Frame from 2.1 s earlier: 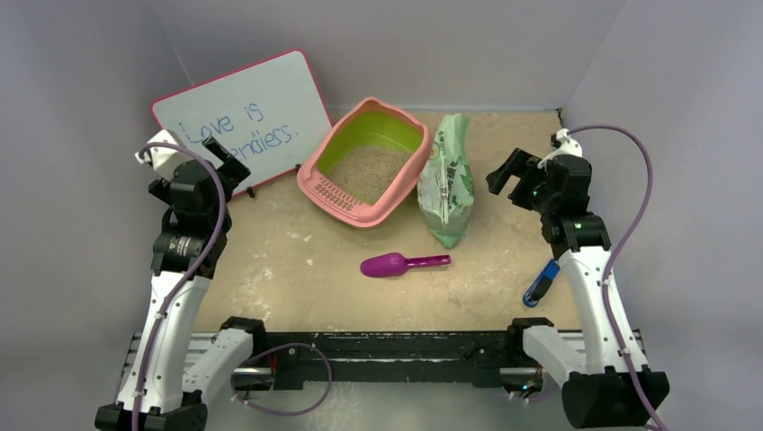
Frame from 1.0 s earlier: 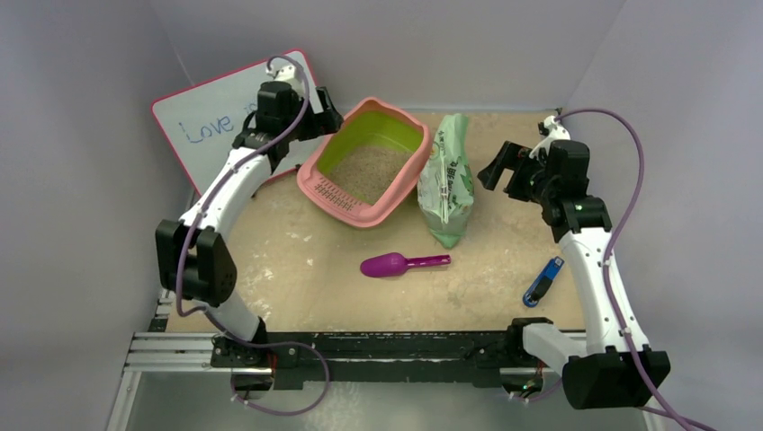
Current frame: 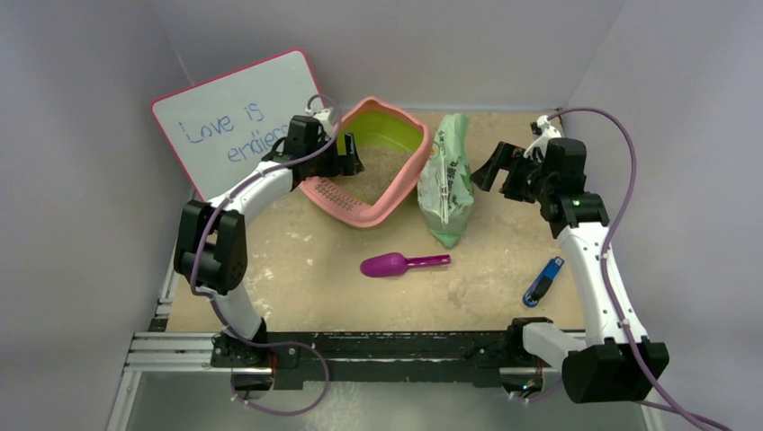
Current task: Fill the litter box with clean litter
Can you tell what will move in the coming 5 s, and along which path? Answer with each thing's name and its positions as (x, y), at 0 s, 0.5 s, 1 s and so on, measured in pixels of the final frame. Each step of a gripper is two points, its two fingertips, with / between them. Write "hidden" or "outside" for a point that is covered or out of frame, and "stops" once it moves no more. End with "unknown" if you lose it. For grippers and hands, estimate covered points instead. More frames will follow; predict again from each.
pink and green litter box: (365, 162) (365, 162) (365, 172) (363, 184) (361, 192) stops
green litter bag: (446, 181) (446, 181) (446, 181) (446, 181) (446, 181) (446, 181) (445, 181) (451, 182) (483, 189) (492, 192) (494, 193)
thin bag clip: (444, 185) (444, 185) (444, 185) (444, 185) (444, 185) (444, 185) (442, 187) hidden (472, 198) (498, 204) (546, 214)
robot's left gripper: (334, 169)/(363, 168) (332, 179)/(361, 181) (330, 192)/(358, 191) (349, 209)/(375, 206) (344, 218)/(372, 213) (337, 217)/(365, 211) (332, 208)/(361, 202) (331, 199)/(362, 195) (333, 193)/(364, 191) (334, 193)/(365, 190) (334, 186)/(365, 184)
robot's right gripper: (473, 176)/(503, 184) (467, 180)/(496, 187) (466, 178)/(494, 185) (445, 181)/(477, 182) (430, 188)/(460, 184) (443, 187)/(462, 184) (441, 193)/(446, 192) (449, 186)/(454, 184) (454, 186)/(458, 183) (473, 183)/(478, 182) (568, 198)/(574, 200)

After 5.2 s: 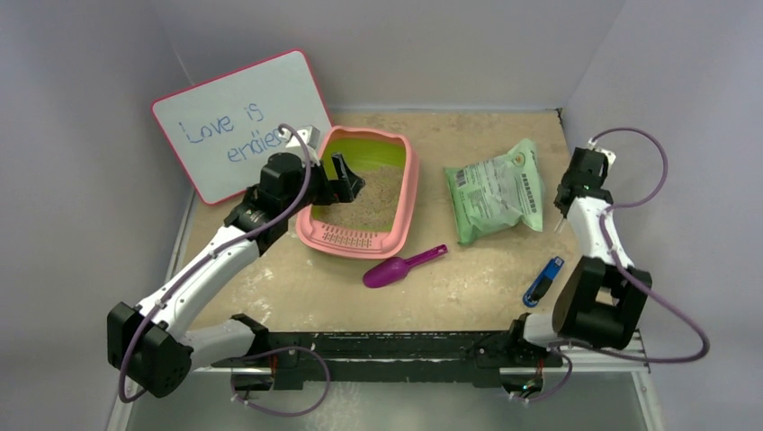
green litter bag: (495, 193) (495, 193) (495, 193) (495, 193) (495, 193) (494, 193) (478, 184) (459, 179) (450, 183) stops
robot's left gripper: (331, 182)/(363, 182) (324, 184)/(357, 185) (325, 182)/(358, 182) (324, 182)/(357, 182) (321, 182)/(354, 182) (319, 183)/(353, 183) (319, 182)/(353, 182) (321, 173)/(355, 174) (345, 148)/(377, 159) (307, 125)/(345, 133) (276, 181)/(313, 179)
robot's right gripper: (570, 205)/(575, 207) (560, 214)/(565, 216) (551, 209)/(569, 216) (542, 176)/(568, 188) (525, 178)/(544, 192) (522, 180)/(522, 180) (497, 156)/(497, 156) (459, 163)/(460, 163) (442, 180)/(442, 179) stops

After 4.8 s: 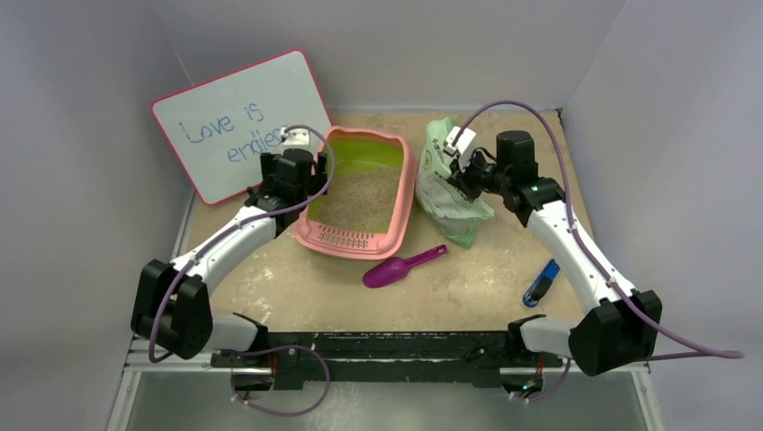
pink and green litter box: (356, 193) (354, 198) (351, 205) (347, 211) (344, 215) stops
robot's left gripper: (278, 176)/(315, 176) (277, 211)/(309, 204) (278, 245)/(305, 232) (271, 241)/(301, 225) (355, 149)/(382, 172) (403, 143)/(405, 182) (414, 144)/(416, 180) (419, 132)/(421, 161) (428, 143)/(424, 161) (388, 99)/(405, 132) (382, 123)/(400, 152)
robot's right gripper: (446, 179)/(447, 179) (446, 178)/(447, 178) (439, 189)/(439, 189) (437, 201)/(437, 201) (436, 201)/(436, 201) (435, 200)/(435, 200) (435, 199)/(435, 199) stops

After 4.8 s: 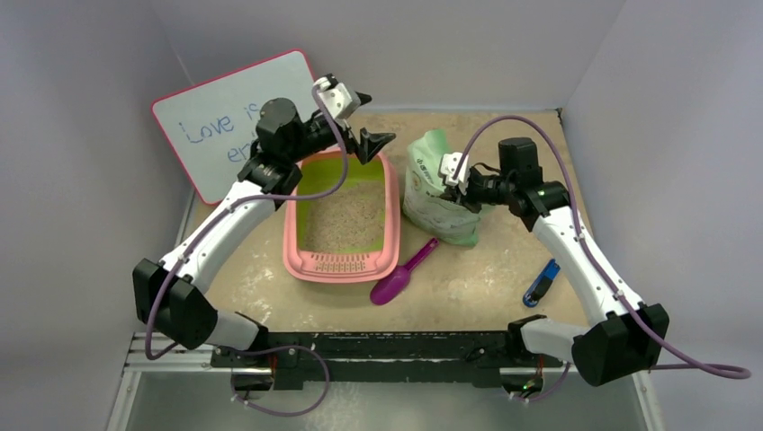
robot's left gripper: (372, 97)/(395, 133) (398, 150)/(411, 173) (424, 156)/(428, 175) (423, 173)/(424, 174) (423, 166)/(424, 167) (424, 165)/(424, 166) (424, 165)/(424, 166) (418, 132)/(429, 153) (422, 141)/(423, 142) stops
robot's right gripper: (439, 195)/(439, 195) (440, 196)/(440, 196) (440, 196)/(440, 196) (442, 194)/(456, 169) (461, 170)/(487, 165) (438, 152)/(454, 143) (437, 150)/(437, 150) (431, 134)/(431, 134) (426, 135)/(430, 131) (485, 164)/(513, 165) (489, 190)/(515, 201)

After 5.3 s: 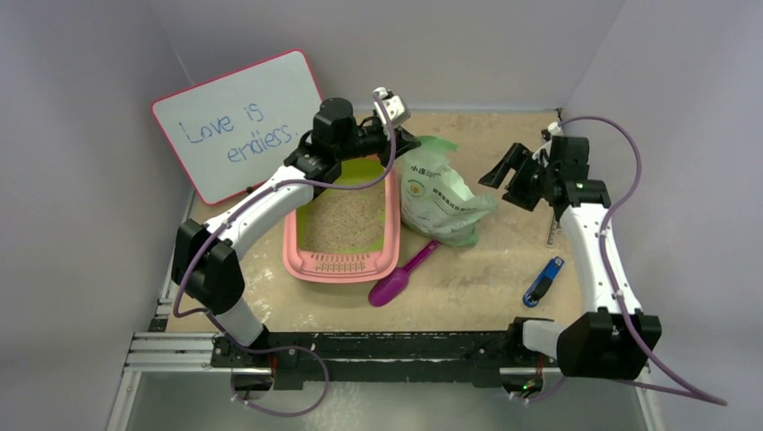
robot's right gripper: (481, 181)/(503, 195) (472, 195)/(473, 196) (482, 181)/(501, 189) (466, 189)/(487, 192) (463, 191)/(479, 189) (465, 199)/(484, 189) (467, 202)/(469, 200) (477, 204)/(477, 203) (486, 189)/(515, 169) (470, 226)/(489, 224) (437, 265)/(457, 266)

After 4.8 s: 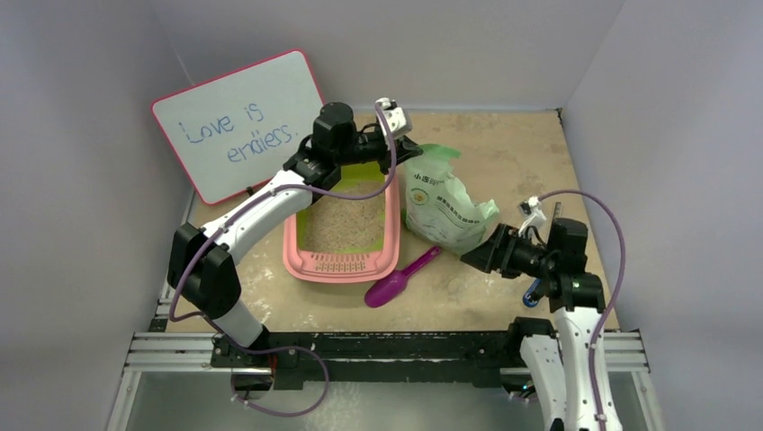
green litter bag: (446, 201) (438, 197) (434, 190) (434, 181) (437, 182) stops
purple scoop: (399, 279) (399, 279) (399, 279) (399, 279) (399, 279) (399, 279) (397, 280) (406, 280) (449, 268) (450, 264) (449, 259)
robot's right gripper: (461, 256)/(478, 260) (419, 242)/(445, 245) (431, 229)/(460, 233) (427, 226)/(455, 229) (430, 245)/(449, 256) (428, 243)/(438, 251) (422, 245)/(427, 249) (431, 234)/(434, 236) (476, 224)/(482, 226) (454, 196)/(461, 191) (414, 241)/(415, 233)

